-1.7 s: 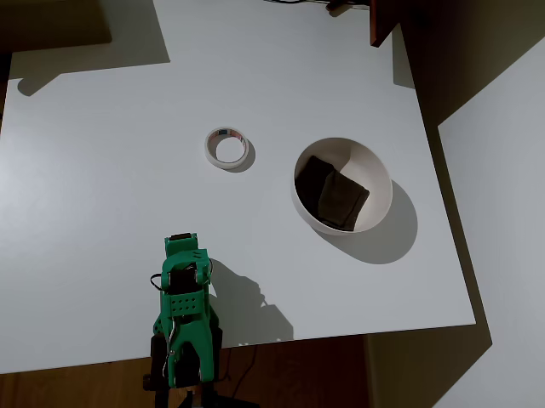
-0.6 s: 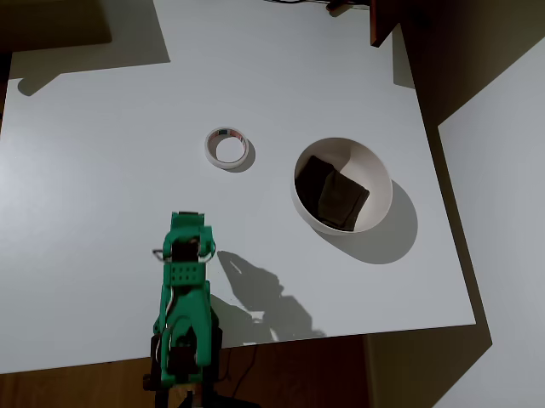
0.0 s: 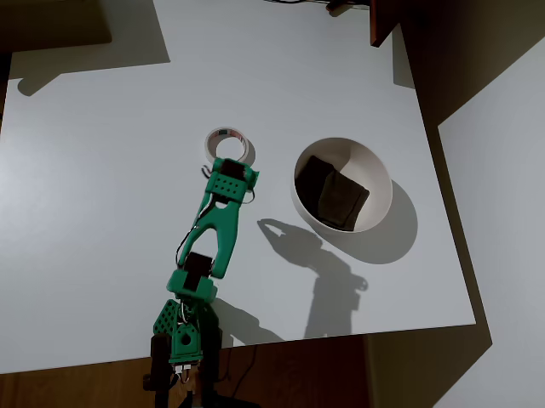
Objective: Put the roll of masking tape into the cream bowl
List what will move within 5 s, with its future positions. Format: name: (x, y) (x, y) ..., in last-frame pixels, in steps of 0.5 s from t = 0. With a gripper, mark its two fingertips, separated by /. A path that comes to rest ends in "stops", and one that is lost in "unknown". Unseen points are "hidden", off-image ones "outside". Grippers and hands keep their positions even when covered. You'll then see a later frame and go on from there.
roll of masking tape: (227, 148) (227, 148) (227, 148) (227, 148) (227, 148) (227, 148) (226, 146) (224, 143) (221, 139) (241, 121) (310, 140)
gripper: (229, 192)/(229, 192) (234, 169)/(234, 169) (237, 164)/(237, 164) (218, 159)/(222, 140) (230, 168)/(235, 152) (233, 173)/(238, 158) (226, 178)/(230, 165) (227, 177)/(228, 174) (219, 161)/(220, 158) (221, 143)/(222, 139) (300, 164)/(303, 161)

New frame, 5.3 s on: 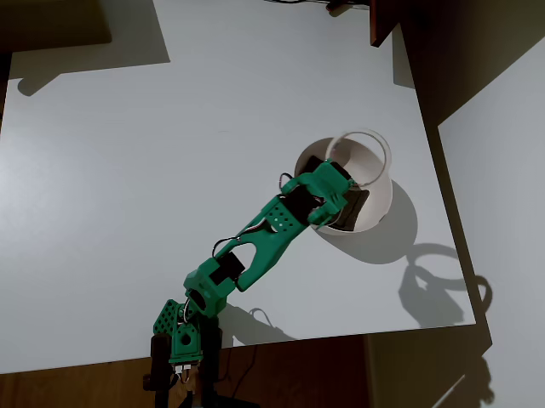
roll of masking tape: (359, 158) (362, 180) (356, 186) (340, 195) stops
gripper: (341, 178)/(343, 176) (347, 196)/(350, 194) (345, 200)/(355, 192) (346, 199)/(355, 192) (313, 164)/(313, 164) (214, 162)/(214, 162) (190, 199)/(190, 199) (184, 221)/(184, 221) (184, 236)/(184, 236) (185, 239)/(185, 239) (185, 242)/(185, 242)

